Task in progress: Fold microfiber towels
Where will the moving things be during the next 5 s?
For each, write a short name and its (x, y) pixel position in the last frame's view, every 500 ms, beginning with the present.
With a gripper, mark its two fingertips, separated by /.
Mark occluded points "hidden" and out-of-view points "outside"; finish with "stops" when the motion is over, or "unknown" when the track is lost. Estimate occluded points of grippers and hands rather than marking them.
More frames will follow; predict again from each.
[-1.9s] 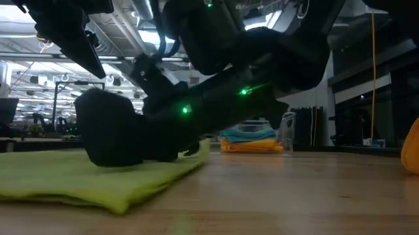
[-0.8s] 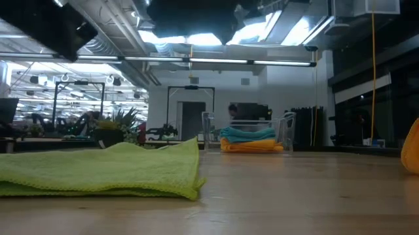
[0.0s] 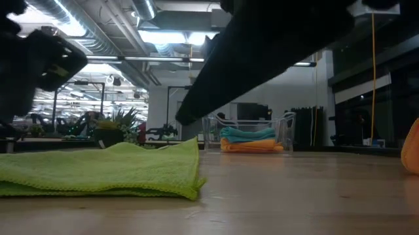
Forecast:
green microfiber towel: (95, 170) (95, 170) (95, 171) (95, 171) (93, 163) (90, 132) (85, 117) (95, 149) (95, 152) stops
robot's left gripper: (24, 112)/outside (27, 164)/outside (15, 210)/outside outside outside outside (44, 58)/(44, 58) (92, 124)/(92, 124) (99, 140)/(92, 146) (97, 101)/(88, 108) outside
robot's right gripper: (195, 118)/(183, 125) (192, 207)/(175, 182) (204, 225)/(189, 201) (210, 222)/(204, 213) (209, 219)/(208, 217) (199, 134)/(198, 134) (164, 86)/(164, 86) (166, 135)/(166, 135) (168, 143)/(171, 138) (175, 116)/(179, 109) (274, 114)/(266, 110)

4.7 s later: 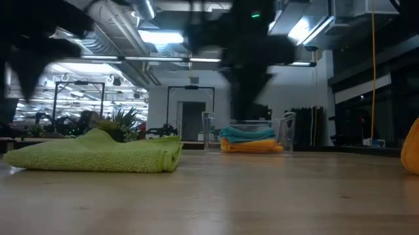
green microfiber towel: (96, 155) (96, 155) (96, 155) (96, 155) (96, 155) (95, 155) (94, 155) (88, 157) (82, 158) (78, 150) (74, 142)
robot's left gripper: (26, 104)/(2, 103) outside (16, 98)/outside (51, 103)/(20, 100) (55, 129)/(11, 132) (55, 168)/(14, 185) (51, 171)/(14, 186) (39, 177)/(27, 181) (5, 175)/(5, 175) outside outside
robot's right gripper: (235, 125)/(231, 120) (264, 100)/(259, 96) (182, 79)/(184, 87) (149, 97)/(155, 101) (140, 148)/(150, 142) (156, 175)/(163, 164) (162, 178)/(168, 169) (166, 175)/(167, 175) (163, 171)/(163, 171) (181, 113)/(181, 114) (167, 105)/(167, 106)

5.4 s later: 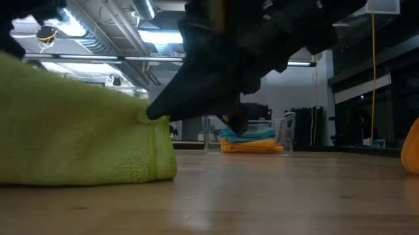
green microfiber towel: (71, 135) (67, 136) (65, 137) (65, 138) (65, 139) (67, 139) (70, 139) (72, 140) (72, 142) (74, 145) (82, 156)
robot's left gripper: outside outside outside (43, 147)/(21, 142) (58, 102)/(36, 89) (37, 162)/(7, 160) (32, 187)/outside (20, 145)/outside outside (100, 124)/(78, 117) (78, 153)/(57, 152)
robot's right gripper: (153, 119)/(153, 120) (156, 130)/(156, 131) (164, 140)/(164, 140) (163, 140)/(163, 140) (163, 141)/(164, 141) (159, 136)/(159, 136) (163, 158)/(163, 158) (165, 164)/(165, 164) (166, 165)/(166, 165) (165, 165)/(166, 165) (163, 162)/(166, 164)

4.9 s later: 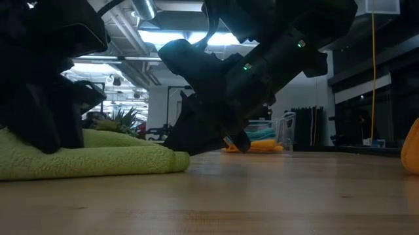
green microfiber towel: (82, 156) (82, 156) (83, 156) (83, 156) (84, 156) (82, 158) (82, 158) (82, 158) (84, 157) (111, 161) (129, 161)
robot's left gripper: (78, 153)/(58, 152) (72, 155)/(50, 153) (74, 154)/(53, 151) (91, 120)/(70, 113) (54, 128)/(32, 125) (35, 150)/(12, 150) (16, 111)/outside outside outside (25, 188)/outside (132, 155)/(119, 162)
robot's right gripper: (164, 164)/(166, 165) (159, 93)/(164, 98) (124, 116)/(130, 120) (131, 145)/(137, 146) (131, 85)/(137, 88) (136, 148)/(142, 148) (127, 79)/(132, 83) (152, 129)/(156, 130) (167, 150)/(170, 150) (186, 170)/(186, 169) (186, 164)/(187, 165)

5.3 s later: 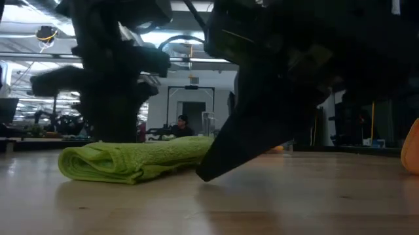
green microfiber towel: (136, 159) (136, 159) (136, 159) (136, 159) (136, 159) (139, 157) (140, 156) (157, 148) (207, 97) (242, 92) (250, 117)
robot's left gripper: (131, 148)/(120, 151) (53, 126)/(35, 125) (88, 82)/(84, 80) (114, 126)/(113, 124) (123, 152)/(122, 150) (138, 165)/(137, 164) (135, 168)/(134, 166) (136, 165)/(135, 164) (134, 124)/(133, 122) (142, 121)/(141, 119) (146, 122)/(145, 120)
robot's right gripper: (204, 179)/(204, 177) (200, 145)/(196, 135) (179, 128)/(179, 116) (199, 158)/(179, 127) (186, 180)/(164, 142) (181, 180)/(160, 146) (179, 178)/(165, 157) (173, 168)/(172, 166) (214, 84)/(214, 83) (243, 97)/(244, 96) (248, 121)/(249, 120)

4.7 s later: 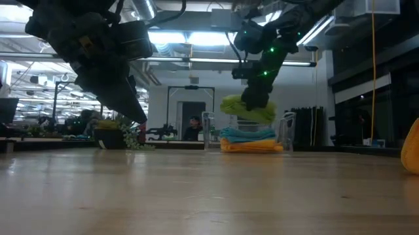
green microfiber towel: (248, 109) (251, 122) (251, 127) stops
orange microfiber towel: (412, 149) (412, 149) (412, 149) (412, 149) (412, 149) (412, 149) (412, 149) (412, 149) (412, 149) (404, 152) (395, 156)
robot's left gripper: (145, 121)/(144, 119) (146, 122)/(145, 120) (145, 122)/(145, 120) (137, 19)/(134, 13) outside outside (155, 6)/(153, 1) (156, 8)/(155, 4) (156, 8)/(155, 4) (157, 9)/(155, 5) (158, 12)/(156, 8)
robot's right gripper: (245, 109)/(245, 108) (249, 125)/(250, 122) (243, 105)/(246, 99) (248, 59)/(254, 62) (268, 34)/(271, 41) (265, 35)/(270, 43) (285, 47)/(292, 53) (385, 6)/(366, 29) outside outside outside/(387, 206)

